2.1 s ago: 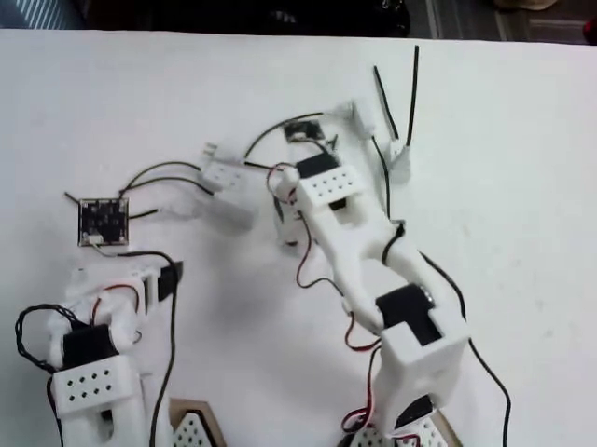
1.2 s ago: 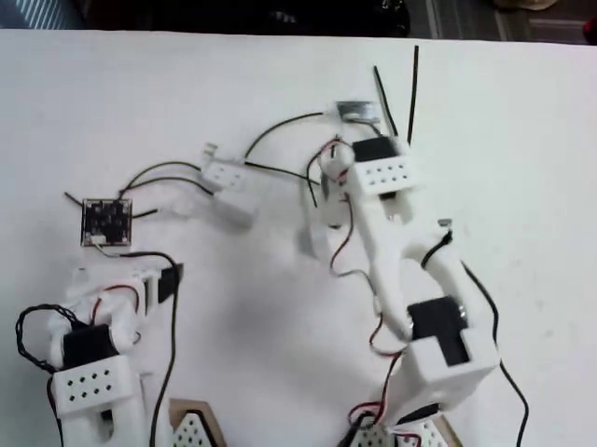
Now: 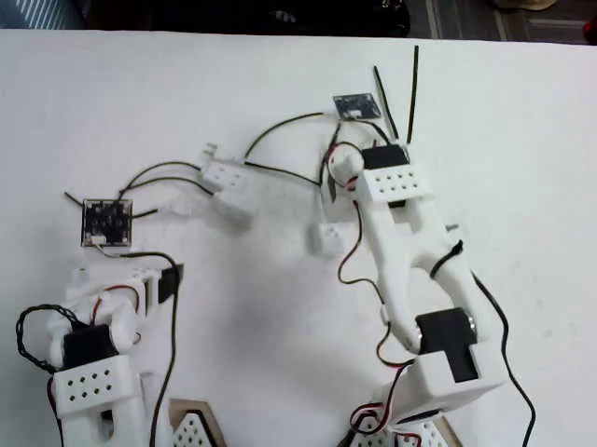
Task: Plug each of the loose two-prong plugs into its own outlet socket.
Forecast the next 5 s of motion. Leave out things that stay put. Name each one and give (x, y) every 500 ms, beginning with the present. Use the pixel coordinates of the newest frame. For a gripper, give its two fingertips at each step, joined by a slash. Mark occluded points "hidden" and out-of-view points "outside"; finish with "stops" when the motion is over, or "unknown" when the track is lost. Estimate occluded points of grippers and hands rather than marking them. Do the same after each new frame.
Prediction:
white outlet socket with black wire: (327, 237) (319, 237) (303, 235) (300, 235) (309, 237) stops
left gripper: (114, 271)/(183, 267) (114, 271)/(183, 267) (114, 271)/(183, 267) (113, 270)/(182, 265) (135, 261)/(207, 260) (191, 240)/(269, 250) (215, 237)/(279, 257) stops
right gripper: (346, 215)/(408, 208) (327, 232)/(386, 222) (304, 245)/(359, 233) (300, 242)/(360, 228) (322, 229)/(389, 216) (364, 214)/(433, 209) (364, 215)/(425, 210) (360, 230)/(413, 223) (357, 237)/(409, 230) (353, 241)/(399, 229) (351, 247)/(394, 232)

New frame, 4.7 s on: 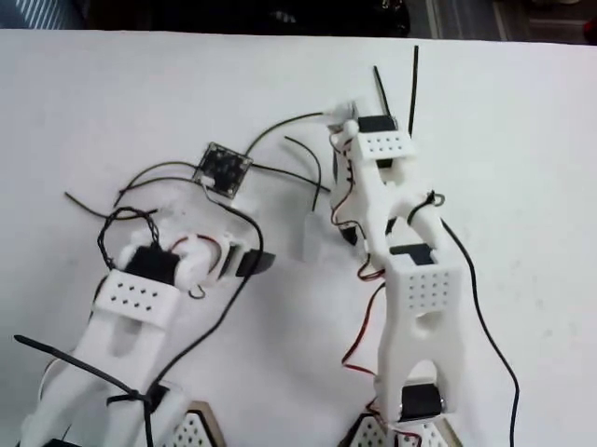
right gripper: (353, 244)/(396, 231) (350, 249)/(393, 233) (347, 251)/(389, 236) (347, 256)/(389, 239) (346, 261)/(388, 242) (350, 248)/(396, 233) (355, 260)/(400, 243) (351, 275)/(393, 251) (359, 268)/(401, 246) (364, 268)/(405, 246) (363, 277)/(405, 252)

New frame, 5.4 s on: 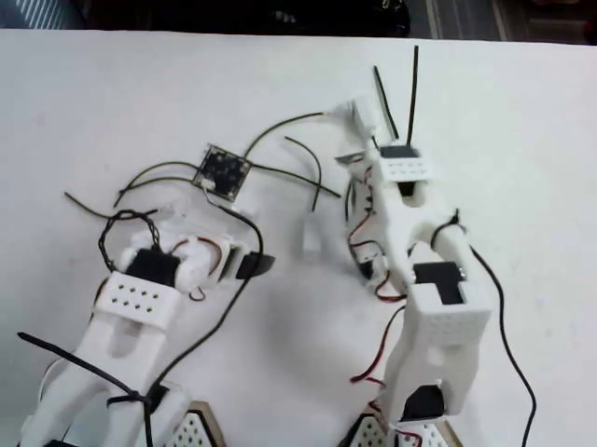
white two-prong plug with black wire: hidden hidden hidden hidden hidden hidden hidden hidden (318, 236) (287, 253) (295, 252)
left gripper: (213, 238)/(275, 261) (209, 237)/(272, 258) (207, 237)/(270, 256) (207, 237)/(270, 256) (207, 237)/(270, 256) (207, 237)/(270, 256) (207, 237)/(270, 256) (207, 237)/(270, 256) (194, 225)/(261, 240) (179, 209)/(253, 218) (199, 212)/(270, 226)
right gripper: (368, 277)/(410, 251) (361, 283)/(403, 254) (359, 286)/(401, 256) (363, 287)/(403, 257) (358, 295)/(397, 264) (353, 294)/(387, 267) (349, 280)/(374, 262) (337, 258)/(357, 248) (308, 244)/(326, 236) (277, 259)/(295, 250) (287, 256)/(305, 250)

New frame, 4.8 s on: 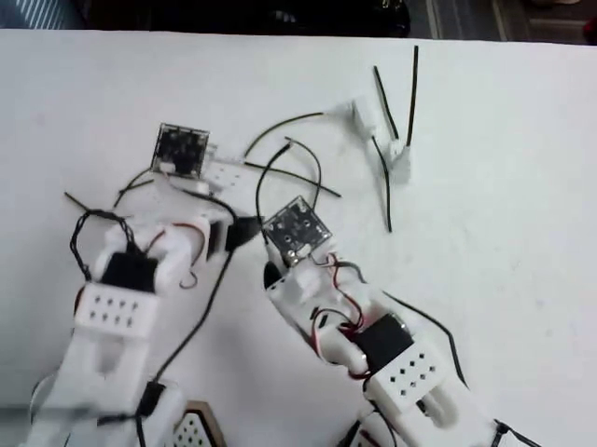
white outlet socket with black wire: hidden hidden hidden (312, 237) (312, 237) hidden hidden (285, 260) (283, 259) (275, 258) (274, 259)
white two-prong plug with black wire: (278, 261) (321, 238) (365, 216) (399, 197) stops
left gripper: (187, 210)/(261, 222) (217, 215)/(284, 233) (247, 219)/(307, 244) (275, 224)/(329, 252) (288, 228)/(326, 245) (288, 235)/(307, 248) (277, 240)/(303, 260) (254, 228)/(294, 258) (239, 223)/(280, 253) (214, 215)/(258, 240) (256, 230)/(293, 266)
right gripper: (269, 267)/(286, 258) (314, 240)/(332, 238) (359, 212)/(377, 218) (395, 190)/(413, 202) stops

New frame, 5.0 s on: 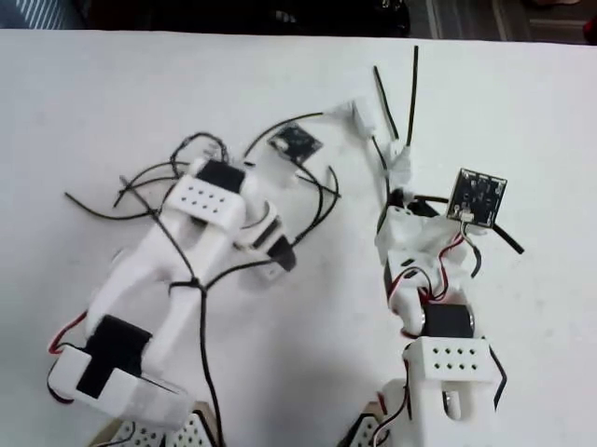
white outlet socket with black wire: (274, 259) (267, 252) (267, 252) hidden hidden hidden (283, 276) stops
white two-prong plug with black wire: (399, 197) (399, 197) (399, 197) (399, 197) (399, 197) (399, 197) (393, 205) (343, 241) (298, 263) hidden hidden
left gripper: (256, 230)/(293, 266) (210, 222)/(254, 245) (240, 226)/(281, 253) (247, 233)/(273, 256) (254, 240)/(274, 263) (261, 245)/(289, 276) (245, 236)/(288, 268) (170, 226)/(235, 240) (119, 253)/(188, 246) (121, 262)/(189, 253) (121, 262)/(189, 254)
right gripper: (395, 191)/(413, 203) (395, 191)/(413, 203) (395, 191)/(413, 203) (395, 191)/(413, 203) (395, 191)/(413, 203) (395, 191)/(413, 203) (387, 198)/(406, 208) (335, 237)/(355, 236) (278, 272)/(296, 261) (266, 283)/(282, 270) (268, 284)/(284, 272)

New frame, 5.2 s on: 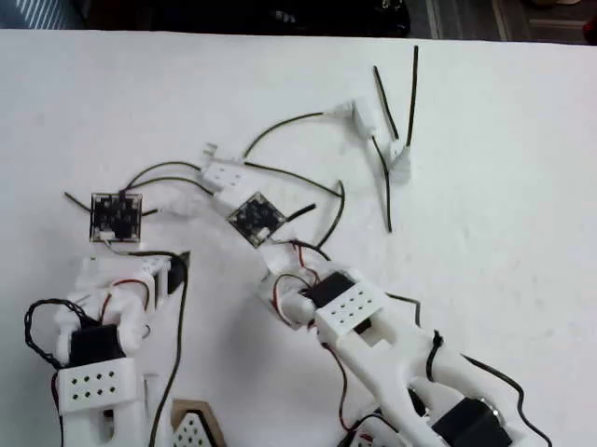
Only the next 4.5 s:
white outlet socket with black wire: (283, 276) (283, 275) (286, 278) (287, 277) (287, 275) (317, 251) (375, 198) stops
white two-prong plug with black wire: hidden hidden hidden hidden (273, 272) (286, 255) hidden hidden (396, 220) (396, 220)
joined white plug and socket with black wires: (354, 116) (354, 116) (354, 116) (354, 116) (354, 116) (355, 114) (355, 103) (354, 98) stops
right gripper: (269, 284)/(285, 272) (270, 283)/(285, 271) (279, 289)/(294, 276) (271, 290)/(287, 277) (263, 292)/(279, 278) (292, 266)/(308, 254) (342, 217)/(367, 209) (305, 219)/(348, 200) (247, 226)/(290, 198) (234, 230)/(273, 204)

